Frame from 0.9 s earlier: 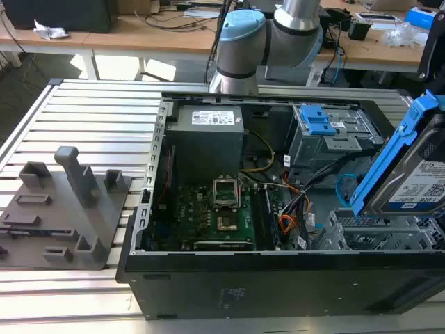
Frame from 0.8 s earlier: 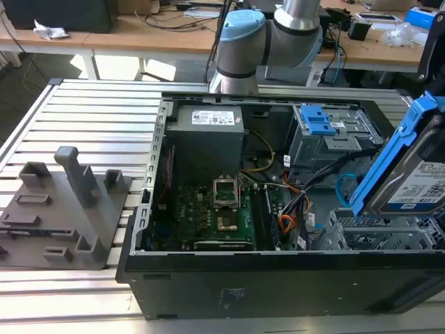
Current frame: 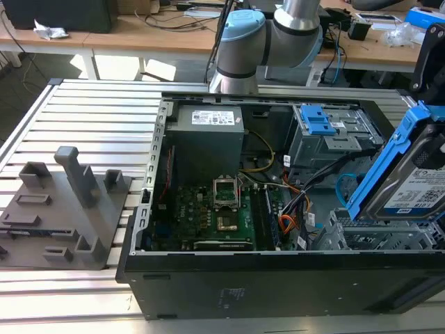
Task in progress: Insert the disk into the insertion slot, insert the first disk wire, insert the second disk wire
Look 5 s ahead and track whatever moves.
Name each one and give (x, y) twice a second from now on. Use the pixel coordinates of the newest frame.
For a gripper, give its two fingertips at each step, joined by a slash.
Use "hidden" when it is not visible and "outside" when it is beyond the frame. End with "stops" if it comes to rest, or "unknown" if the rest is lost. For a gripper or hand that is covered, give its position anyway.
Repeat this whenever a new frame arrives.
hard disk in blue caddy: (423, 167) (422, 169) (421, 171) (419, 173) (418, 175) (416, 176) (415, 178) (414, 180) (413, 181) (410, 179) (408, 178)
gripper: (408, 142)/(422, 161) (407, 144)/(421, 162) (406, 146)/(420, 164) (404, 148)/(418, 167) (403, 150)/(416, 169) (402, 152)/(415, 170) (400, 154)/(413, 173) (399, 156)/(412, 174) (398, 157)/(411, 176) (396, 157)/(408, 176) (395, 152)/(407, 170)

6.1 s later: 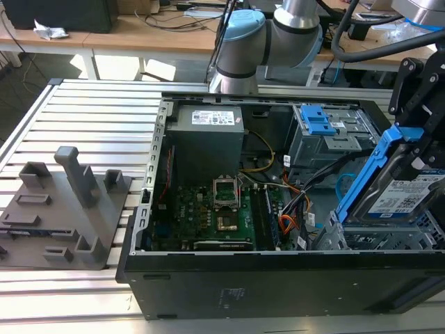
hard disk in blue caddy: (404, 180) (401, 183) (395, 188) (389, 195) (382, 205) (375, 215) (368, 225) stops
gripper: (389, 157)/(400, 174) (387, 161)/(398, 178) (384, 166)/(394, 183) (380, 172)/(390, 188) (380, 172)/(390, 189) (379, 172)/(390, 189) (379, 170)/(391, 191) (384, 181)/(384, 181) (384, 181)/(384, 181) (386, 181)/(387, 181) (385, 185)/(385, 185)

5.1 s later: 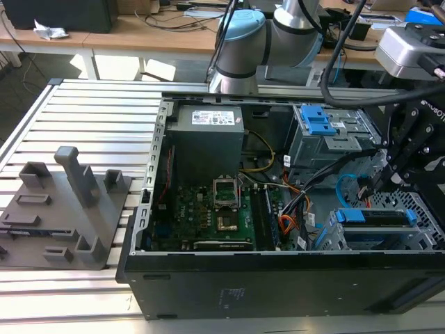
gripper: (384, 185)/(385, 186) (382, 189)/(382, 190) (380, 191)/(381, 191) (379, 193)/(379, 193) (378, 194)/(379, 194) (378, 194)/(379, 194) (378, 194)/(379, 194) (378, 194)/(379, 194) (377, 192)/(380, 197) (378, 184)/(387, 201) (385, 178)/(394, 193)

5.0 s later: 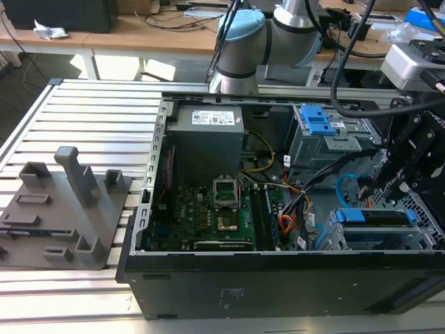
gripper: (385, 178)/(394, 193) (387, 172)/(396, 187) (388, 172)/(398, 186) (387, 174)/(397, 189) (385, 179)/(394, 194) (384, 180)/(393, 194) (383, 173)/(392, 187) (379, 173)/(387, 187) (375, 176)/(382, 190) (375, 178)/(382, 192) (376, 181)/(381, 190)

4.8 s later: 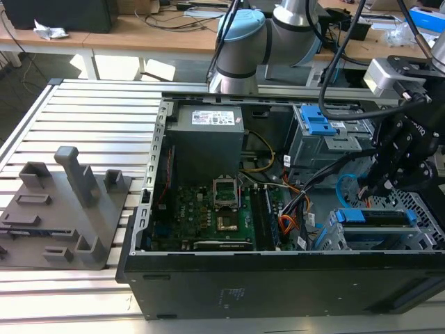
multicoloured power cable with black connector: (366, 196) (365, 196) (366, 197) (372, 200) (375, 203) (376, 205) (377, 206) (377, 207) (377, 206) stops
gripper: (375, 179)/(382, 192) (377, 183)/(379, 187) (378, 184)/(380, 189) (384, 195)/(387, 200) (389, 202)/(391, 208) (391, 206)/(393, 211) (391, 207)/(393, 212) (390, 208)/(392, 213) (389, 206)/(392, 211) stops

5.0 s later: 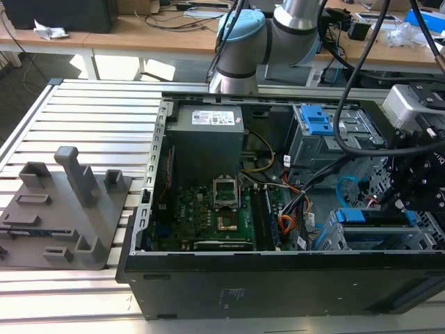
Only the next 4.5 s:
gripper: (390, 203)/(392, 208) (390, 203)/(393, 209) (391, 205)/(393, 210) (391, 205)/(394, 210) (391, 206)/(394, 211) (391, 206)/(394, 211) (390, 204)/(395, 214) (395, 194)/(402, 207) (406, 187)/(408, 191) (412, 182)/(412, 183)

